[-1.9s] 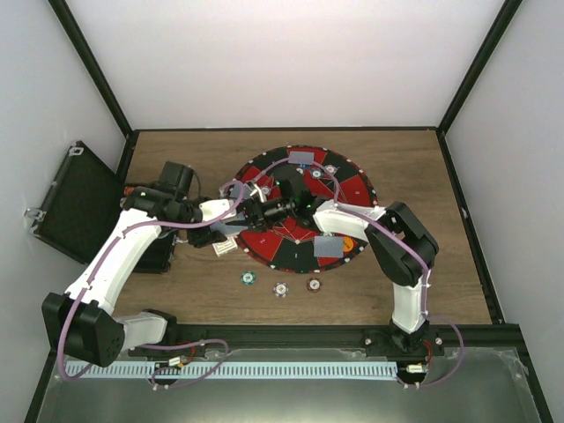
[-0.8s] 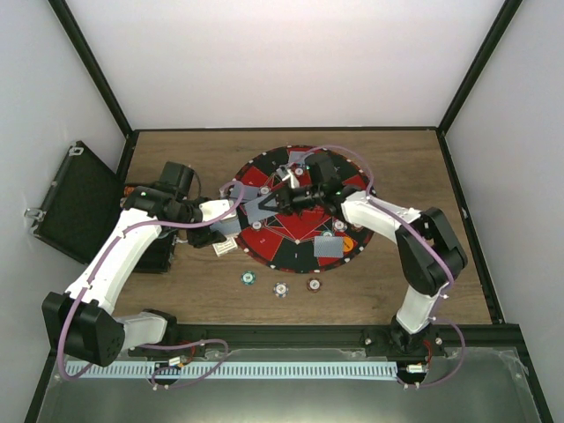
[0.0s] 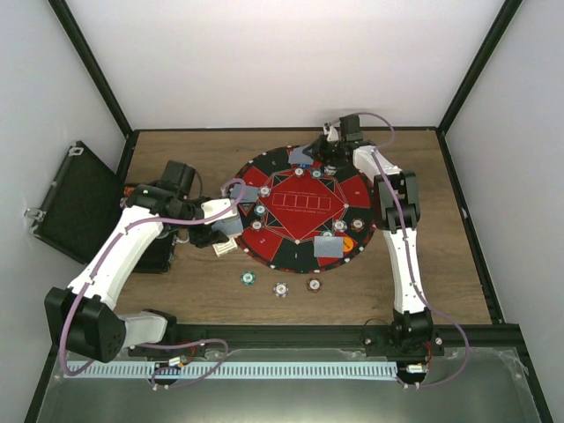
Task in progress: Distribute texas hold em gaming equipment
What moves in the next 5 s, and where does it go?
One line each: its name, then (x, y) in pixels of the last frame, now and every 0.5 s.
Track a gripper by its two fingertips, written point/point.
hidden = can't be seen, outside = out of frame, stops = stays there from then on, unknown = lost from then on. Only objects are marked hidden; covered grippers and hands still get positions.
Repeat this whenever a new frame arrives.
blue-backed playing card: (229, 226) (229, 226) (229, 226) (228, 226) (228, 227) (228, 228) (230, 228) (239, 224) (249, 219) (309, 227) (326, 243)
robot's right gripper: (303, 152)/(303, 152) (303, 147)/(312, 152) (310, 141)/(327, 149) (262, 214)/(276, 219) (234, 222)/(246, 226) (222, 228)/(233, 232) (229, 224)/(236, 227) (239, 220)/(244, 221) (249, 215)/(249, 215) (309, 222)/(309, 222) (329, 240)/(330, 241)

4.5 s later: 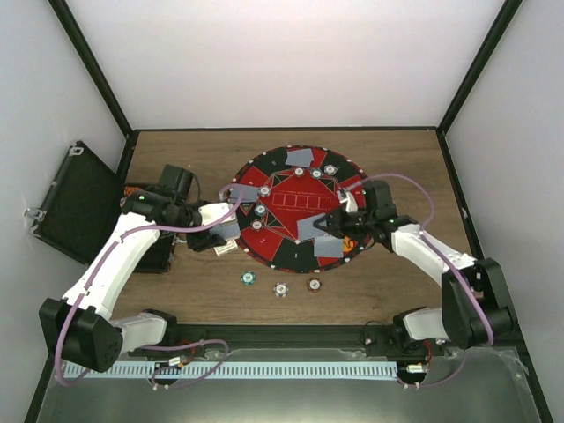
blue-backed playing card: (313, 227) (327, 244) (326, 251) stops
blue-backed pip card: (227, 230) (227, 230) (227, 230) (227, 230) (227, 231) (227, 232) (233, 229) (248, 218) (268, 202) (284, 189) hidden
robot's right gripper: (314, 225)/(314, 225) (329, 241)/(330, 242) (332, 238)/(341, 242) (311, 213)/(331, 220) (243, 223)/(257, 228) (222, 229)/(234, 235) (231, 226)/(240, 231) (240, 222)/(242, 223) (261, 215)/(261, 215) (289, 186)/(289, 186) (282, 176)/(282, 176)

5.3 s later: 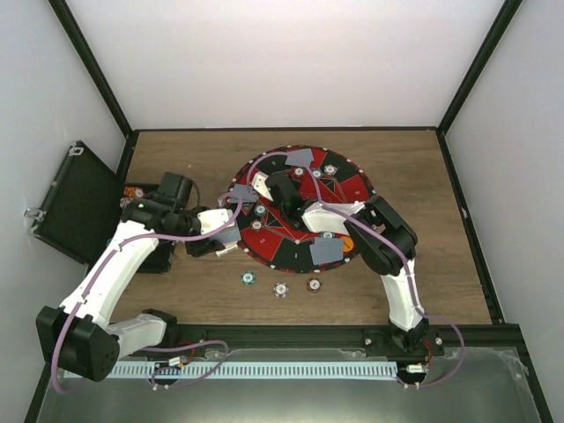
blue-backed pip card: (227, 234) (227, 234) (227, 232) (227, 231) (227, 230) (227, 229) (227, 229) (228, 228) (230, 228) (232, 227) (241, 221)
robot's right gripper: (280, 182)/(281, 179) (281, 208)/(288, 193) (284, 190)/(310, 171) (276, 174)/(300, 170) (246, 201)/(262, 204) (239, 207)/(253, 213) (227, 221)/(239, 226) (221, 230)/(232, 235) (232, 224)/(240, 230) (237, 223)/(242, 226) (245, 220)/(245, 220)

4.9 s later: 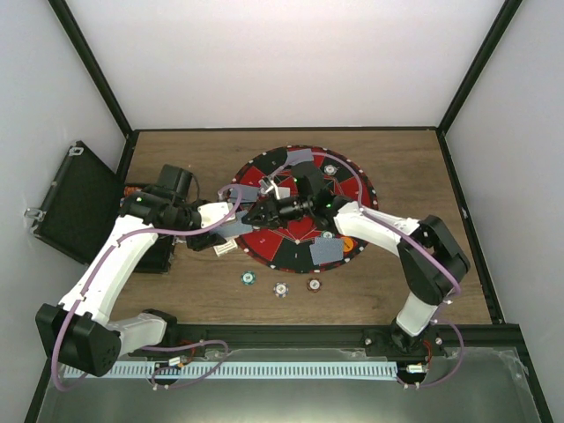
blue-backed pip card: (237, 225) (267, 199) hidden hidden hidden hidden (292, 200) hidden hidden hidden hidden
robot's right gripper: (244, 220)/(244, 220) (274, 195)/(274, 195) (301, 173)/(301, 173) (295, 180)/(295, 180) (290, 206)/(295, 196) (286, 208)/(304, 184) (279, 149)/(307, 144) (244, 210)/(260, 211) (231, 225)/(245, 229) (220, 230)/(231, 234) (230, 225)/(238, 229)

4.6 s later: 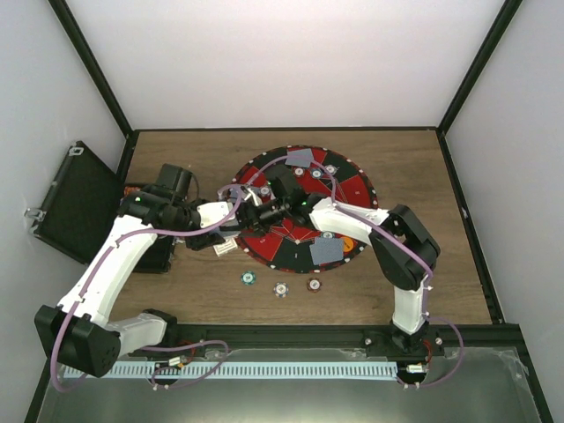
blue-backed court card: (227, 228) (239, 224) (252, 219) (268, 209) (295, 181) hidden hidden hidden (302, 194) hidden hidden
robot's right gripper: (222, 228)/(232, 232) (232, 225)/(239, 228) (242, 220)/(242, 220) (270, 209)/(270, 209) (303, 179)/(303, 179) (302, 175)/(302, 175) (300, 202)/(306, 193) (287, 185)/(313, 165) (254, 195)/(277, 189) (235, 222)/(251, 224) (229, 224)/(242, 228)

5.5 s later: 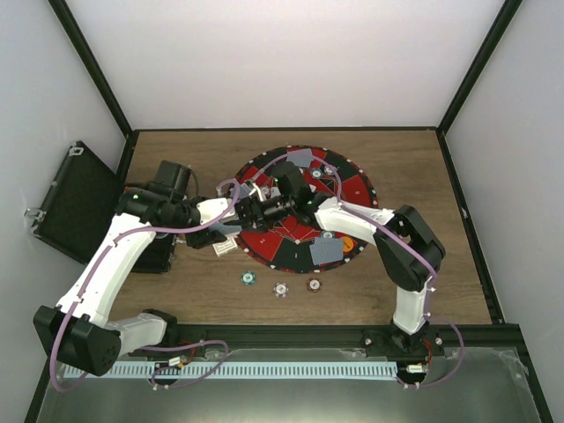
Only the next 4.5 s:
blue-backed playing card: (227, 226) (230, 225) (240, 220) (252, 214) (306, 184) (322, 183) (324, 188) stops
robot's right gripper: (224, 223)/(233, 228) (230, 221)/(237, 224) (242, 215)/(245, 217) (257, 208)/(257, 208) (316, 179)/(316, 179) (328, 179)/(328, 179) (331, 182)/(342, 187) (297, 166)/(320, 174) (240, 212)/(256, 218) (226, 223)/(238, 228)

